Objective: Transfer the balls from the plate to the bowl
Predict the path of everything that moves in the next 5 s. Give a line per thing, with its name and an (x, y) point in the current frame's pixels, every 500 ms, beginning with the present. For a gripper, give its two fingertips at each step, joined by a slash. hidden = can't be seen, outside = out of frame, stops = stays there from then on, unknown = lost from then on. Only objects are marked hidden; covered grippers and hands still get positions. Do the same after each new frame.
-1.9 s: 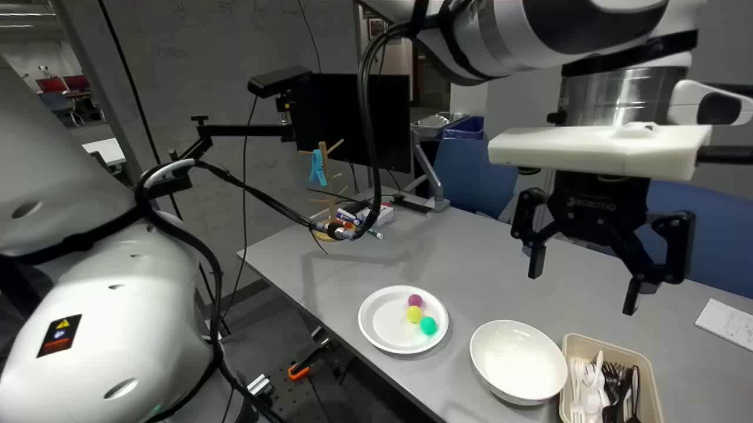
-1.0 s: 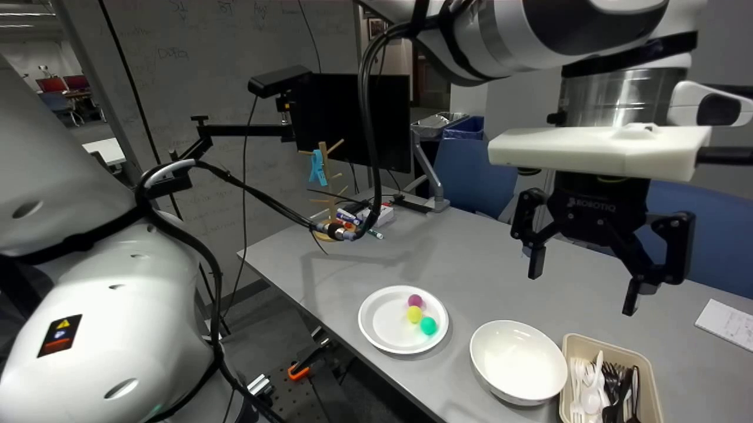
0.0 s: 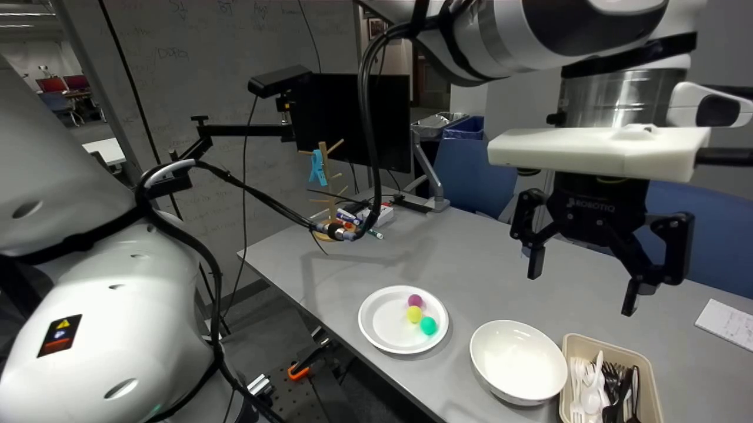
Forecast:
gripper: (630, 312)/(541, 280) (665, 210)/(578, 200) (669, 201)/(585, 193) (606, 216)/(539, 207) (508, 249)/(462, 240) (487, 256)/(444, 247) (477, 269)/(437, 260) (459, 292)/(422, 280) (446, 312)/(411, 301) (448, 323)/(412, 315) (447, 324)/(411, 318)

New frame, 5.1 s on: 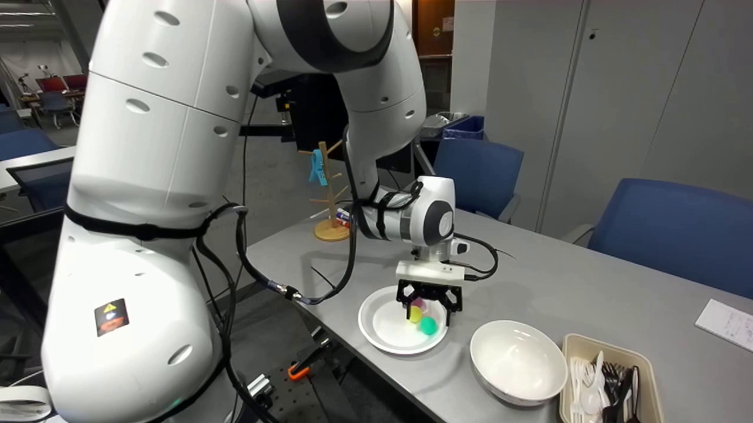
green ball: (428, 325) (428, 325) (425, 325) (426, 324) (438, 312) (466, 306) (484, 320) (495, 341) (506, 363) (514, 369) (511, 368)
gripper: (446, 323)/(410, 318) (442, 325)/(408, 319) (434, 328)/(414, 325) (432, 326)/(418, 324) (443, 316)/(428, 314) (479, 305)/(461, 302) (489, 325)/(471, 318) (498, 339)/(482, 330) (502, 343)/(478, 329) (509, 345)/(472, 322) (509, 344)/(470, 323)

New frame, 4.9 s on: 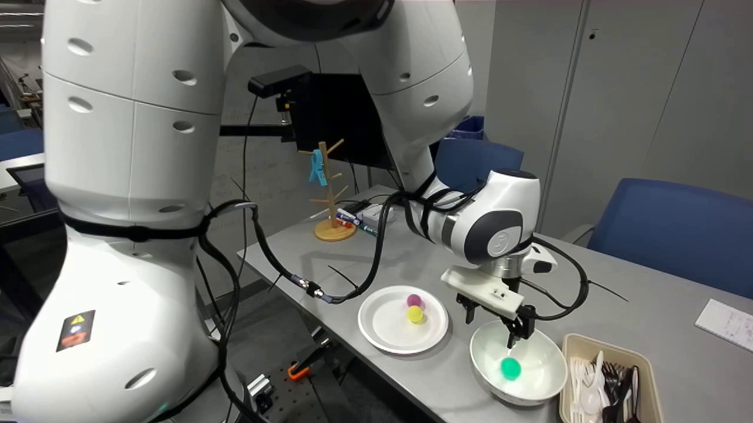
green ball: (511, 368) (512, 370) (515, 377) (518, 383) (507, 372) (506, 376) (511, 379) (506, 377) stops
yellow ball: (415, 315) (415, 315) (415, 315) (415, 315) (415, 315) (414, 313) (415, 313) (419, 316) (422, 319) (438, 321) (469, 325)
gripper: (509, 345)/(471, 323) (489, 319)/(451, 303) (483, 311)/(445, 296) (461, 317)/(425, 305) (451, 318)/(416, 310) (444, 318)/(409, 311) (439, 315)/(405, 308) (433, 320)/(407, 315) (429, 321)/(415, 318) (442, 327)/(426, 325) (481, 327)/(463, 324)

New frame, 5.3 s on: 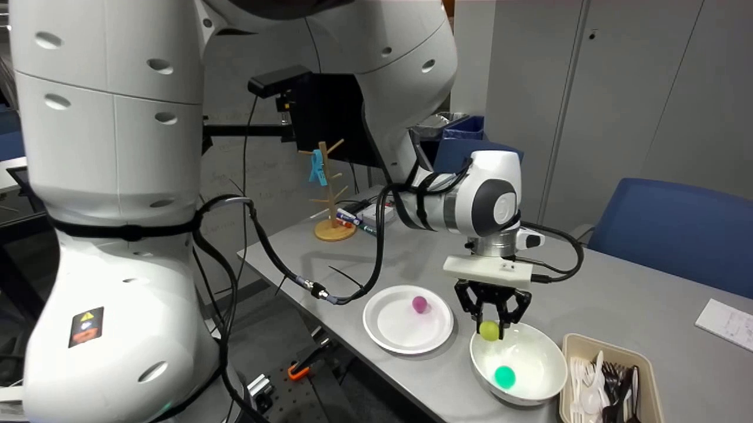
yellow ball: (489, 331) (505, 337) (509, 355) (518, 358) (525, 366) (519, 361) stops
gripper: (500, 336)/(481, 331) (515, 343)/(498, 335) (521, 348)/(491, 335) (526, 350)/(486, 331) (524, 350)/(483, 332) (507, 314)/(465, 303) (472, 295)/(434, 289) (449, 306)/(414, 300) (451, 310)/(417, 304) (449, 307)/(416, 301) (445, 306)/(412, 300)

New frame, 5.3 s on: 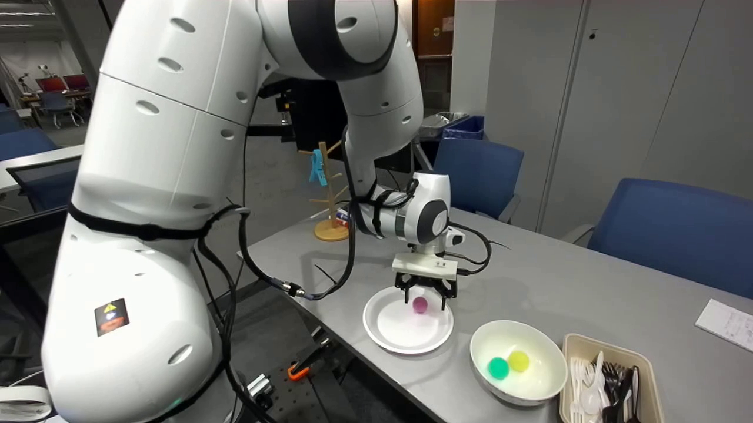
green ball: (499, 368) (499, 368) (499, 368) (499, 368) (499, 368) (499, 368) (499, 368) (499, 368) (499, 368) (505, 373) (512, 380)
yellow ball: (518, 361) (518, 361) (518, 361) (518, 361) (518, 361) (518, 361) (518, 361) (518, 361) (518, 361) (524, 367) (531, 375)
purple ball: (420, 305) (422, 309) (422, 309) (421, 310) (420, 310) (428, 308) (459, 310) (487, 323) (505, 342) (514, 353) (511, 357)
gripper: (441, 307)/(408, 301) (434, 307)/(402, 302) (432, 310)/(403, 304) (430, 313)/(406, 308) (427, 314)/(413, 311) (434, 316)/(418, 314) (466, 314)/(448, 311) (509, 329)/(490, 322) (522, 349)/(504, 340) (525, 369)/(495, 350) (529, 370)/(490, 346)

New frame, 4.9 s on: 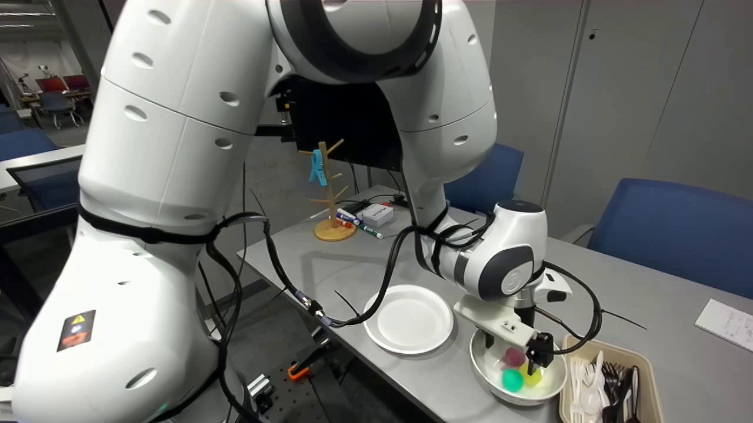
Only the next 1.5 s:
gripper: (529, 370)/(490, 347) (528, 369)/(489, 345) (543, 348)/(498, 328) (534, 318)/(488, 302)

